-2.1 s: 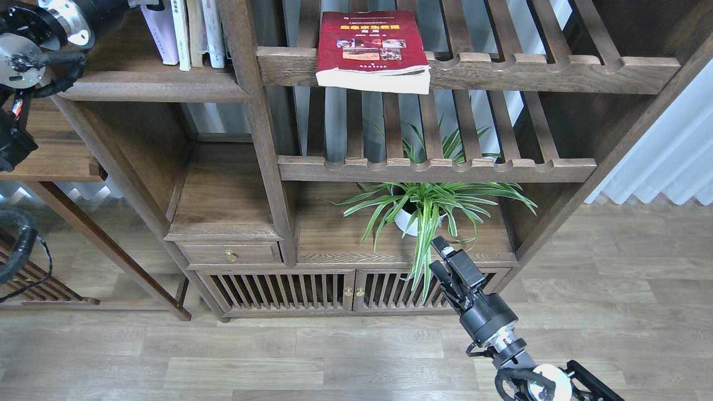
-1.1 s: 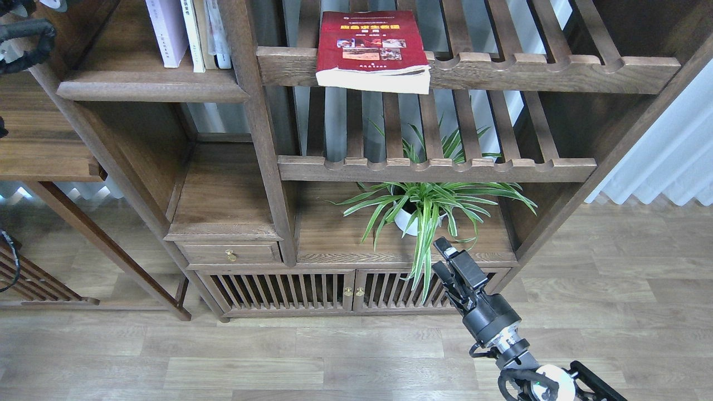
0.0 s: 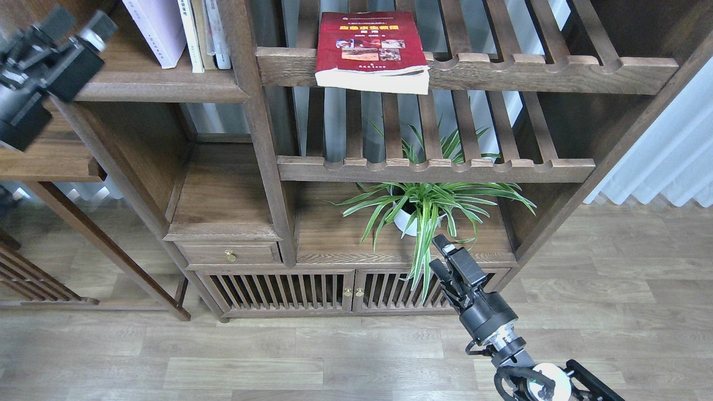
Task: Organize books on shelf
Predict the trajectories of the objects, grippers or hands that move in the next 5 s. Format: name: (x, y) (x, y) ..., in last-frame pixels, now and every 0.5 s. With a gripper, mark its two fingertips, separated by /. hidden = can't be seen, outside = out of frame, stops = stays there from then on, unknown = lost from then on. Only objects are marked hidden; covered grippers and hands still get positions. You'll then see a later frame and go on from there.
red book: (372, 50) (372, 50) (372, 50) (372, 50) (372, 50) (372, 50) (372, 50) (365, 56) (361, 100) (377, 232) (364, 251)
pale lavender book: (155, 21) (136, 21) (119, 20) (113, 20) stops
robot's left gripper: (82, 11)/(139, 67) (141, 136)/(193, 173) (164, 254)/(211, 271) (166, 287)/(210, 303) (164, 289)/(209, 304) (165, 285)/(210, 301) (160, 284)/(205, 301) (159, 283)/(204, 299) (162, 249)/(208, 261) (194, 207)/(238, 210) (277, 223)/(317, 237)
robot's right gripper: (455, 235)/(415, 256) (452, 230)/(412, 252) (419, 186)/(376, 208) (379, 151)/(327, 183) (361, 105)/(311, 139) (373, 78)/(324, 109) (401, 44)/(355, 68) (372, 62)/(372, 63) (365, 120)/(364, 121) (394, 254)/(393, 254) (372, 271)/(371, 271)

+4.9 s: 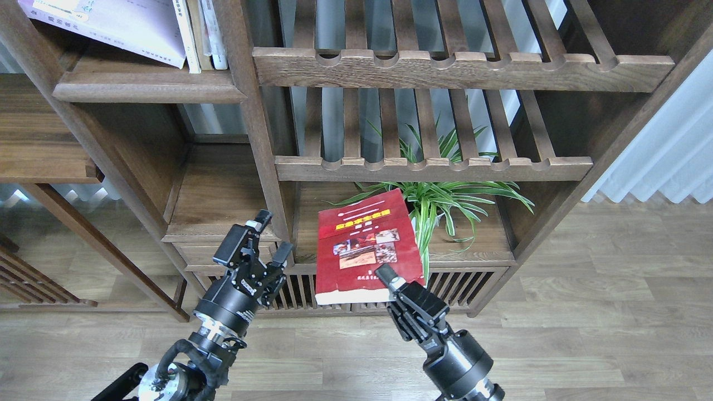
red book: (369, 248) (345, 262) (345, 269) (351, 267) (341, 271) (274, 266) (203, 238) (131, 163) (82, 56) (91, 9) (109, 3)
robot's left gripper: (269, 221)/(310, 234) (301, 237)/(339, 255) (343, 241)/(351, 245) (334, 252)/(337, 254) (311, 263)/(313, 265) (253, 258)/(255, 260) (174, 221)/(176, 222) (104, 149)/(106, 151) (29, 19)/(33, 22) outside outside
robot's right gripper: (376, 267)/(375, 268) (351, 278)/(350, 279) (335, 302)/(334, 303) (361, 278)/(350, 287) (409, 255)/(370, 287) (451, 226)/(411, 253) (438, 226)/(398, 253) (433, 219)/(392, 245) stops

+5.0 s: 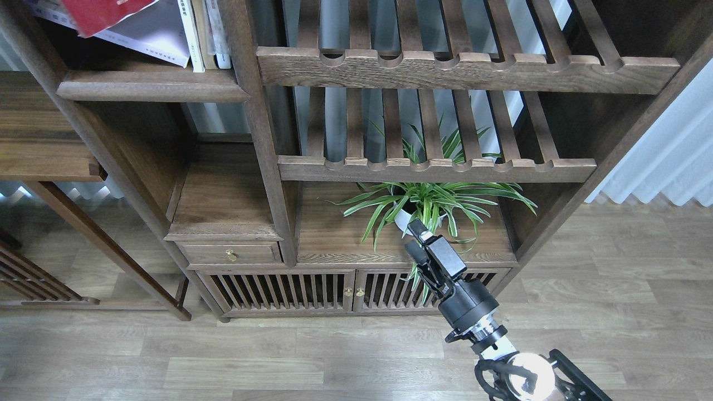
red book: (108, 3) (139, 2) (161, 2) (172, 3) (159, 4) (154, 9) (165, 13) (175, 12) (168, 14) (169, 14) (156, 15)

